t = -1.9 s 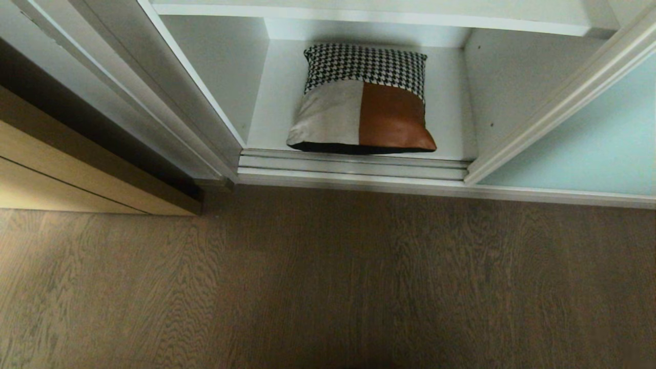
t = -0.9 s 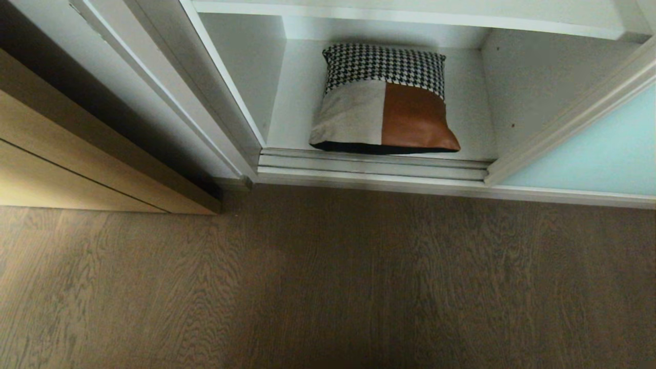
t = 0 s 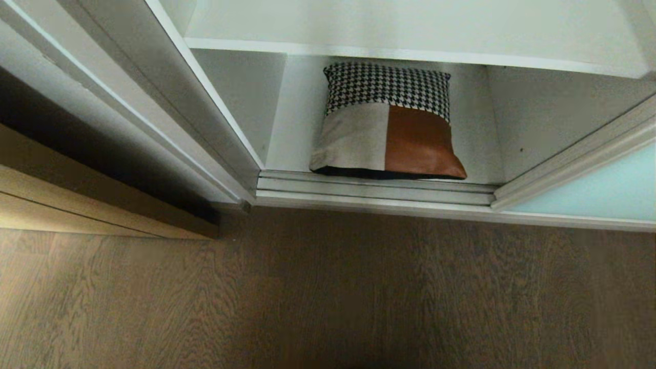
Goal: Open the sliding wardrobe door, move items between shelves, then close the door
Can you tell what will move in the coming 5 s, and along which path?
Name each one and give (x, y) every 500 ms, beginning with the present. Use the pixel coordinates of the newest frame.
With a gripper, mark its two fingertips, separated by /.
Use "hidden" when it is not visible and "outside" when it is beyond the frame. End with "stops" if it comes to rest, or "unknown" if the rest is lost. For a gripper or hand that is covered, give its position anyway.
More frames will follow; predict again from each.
robot's left gripper: outside outside outside (128, 339)/(129, 339) (231, 276)/(232, 276) (274, 240)/(274, 240) (289, 214)/(297, 212) (294, 194)/(314, 190) (306, 186)/(329, 181) (310, 179)/(334, 174) (317, 175)/(332, 173)

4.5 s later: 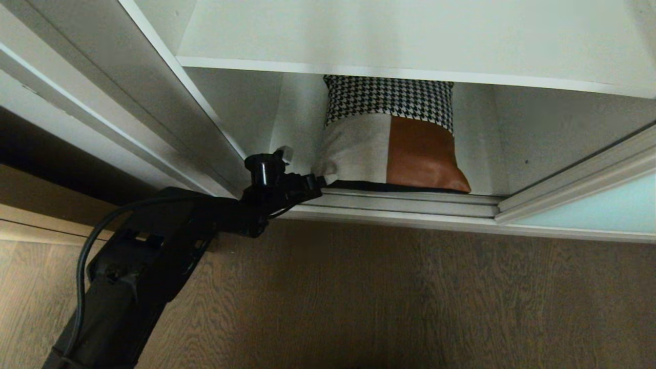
patchwork cushion: (390, 131) (390, 131) (385, 136) (381, 142) stops
robot's left gripper: (310, 179)/(335, 174) (317, 175)/(332, 173) (324, 185)/(325, 185) (311, 190)/(311, 190) (304, 198)/(305, 198) (304, 197)/(305, 197) (304, 195)/(305, 195) (305, 194)/(306, 193) (305, 193)/(306, 193) (307, 197)/(307, 197) (307, 199)/(307, 199)
robot's right gripper: outside outside outside outside outside outside (634, 328)/(635, 328) (539, 303)/(540, 303) (486, 277)/(486, 277) (450, 257)/(466, 263) (440, 231)/(460, 242)

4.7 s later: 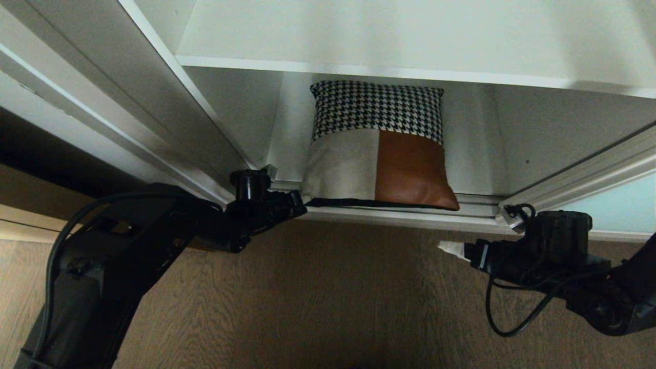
patchwork cushion: (378, 146) (378, 146) (378, 147) (377, 148) (377, 148) (377, 148) (377, 148) (377, 148) (377, 148) (381, 154) (386, 162)
robot's left gripper: (307, 197)/(307, 197) (307, 200)/(308, 199) (307, 203)/(307, 202) (307, 203)/(308, 203) (308, 203)/(309, 203) (309, 205)/(309, 205) (309, 205)/(309, 205) (309, 206)/(309, 206) (309, 206)/(309, 206) (309, 208)/(310, 207) (312, 212)/(313, 212)
robot's right gripper: (444, 242)/(463, 252) (436, 223)/(457, 234) (435, 203)/(455, 218) (436, 197)/(455, 212) (437, 205)/(457, 220) (433, 191)/(452, 205) (440, 193)/(459, 207) (442, 189)/(459, 202) (446, 198)/(448, 200) (447, 196)/(448, 196) (452, 205)/(453, 206)

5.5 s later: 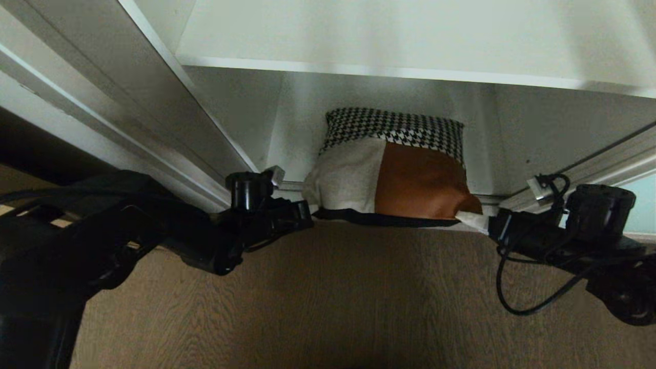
patchwork cushion: (392, 170) (415, 216) (438, 262) (460, 305) (472, 305) (473, 315) (476, 318) (478, 320) (479, 319) (477, 323) (474, 326)
robot's left gripper: (314, 205)/(315, 205) (306, 198)/(308, 198) (287, 208)/(288, 208) (291, 240)/(293, 241) (292, 252)/(293, 252) (281, 246)/(282, 246) (276, 243)/(278, 243) (277, 237)/(278, 238) (270, 253)/(271, 254) (270, 249)/(271, 250) (271, 256)/(271, 257)
robot's right gripper: (462, 213)/(463, 214) (486, 224)/(487, 225) (550, 261)/(550, 261) (632, 311)/(630, 311) outside outside outside outside outside outside outside

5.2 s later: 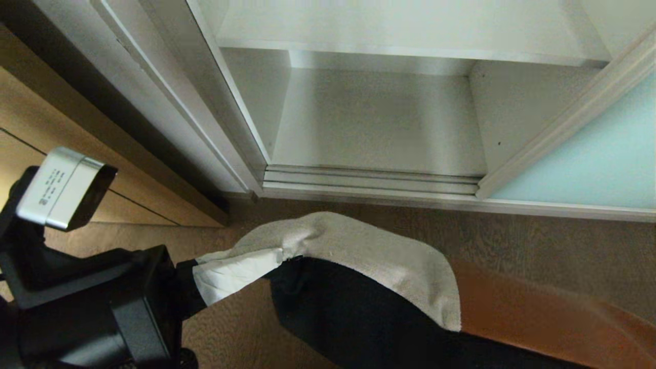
patchwork cushion: (474, 328) (474, 334) (475, 320) (474, 331) (473, 327) (472, 336) (471, 340) stops
robot's left gripper: (269, 250)/(270, 251) (264, 246)/(265, 248) (261, 231)/(261, 232) (258, 239)/(258, 240) (258, 244)/(259, 245) (258, 244)/(258, 245) (257, 246)/(258, 247) (257, 252)/(258, 253) (258, 257)/(259, 259) stops

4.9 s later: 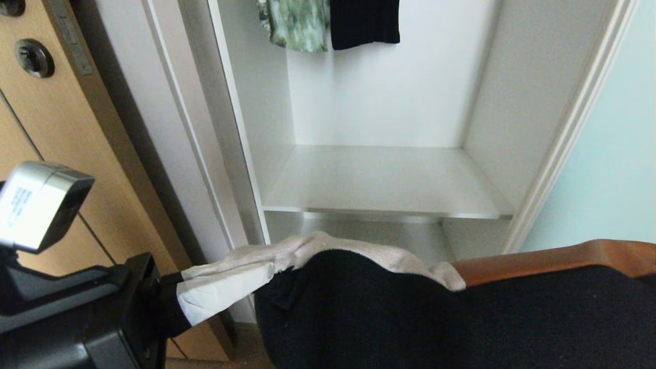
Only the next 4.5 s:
patchwork cushion: (472, 340) (471, 342) (466, 329) (454, 278) (438, 205) (422, 133) (401, 141) (395, 178) (402, 191) (393, 186)
robot's left gripper: (259, 257)/(260, 259) (259, 261)/(260, 262) (258, 255)/(259, 256) (264, 166)/(265, 166) (301, 41)/(303, 40) (322, 14)/(323, 13) (321, 86)/(322, 86) (322, 154)/(322, 154) (322, 187)/(323, 187) (318, 188)/(319, 188)
robot's right gripper: outside outside outside outside outside outside (475, 61)/(476, 62) (456, 147)/(457, 148) (481, 166)/(482, 167) (463, 184)/(464, 185)

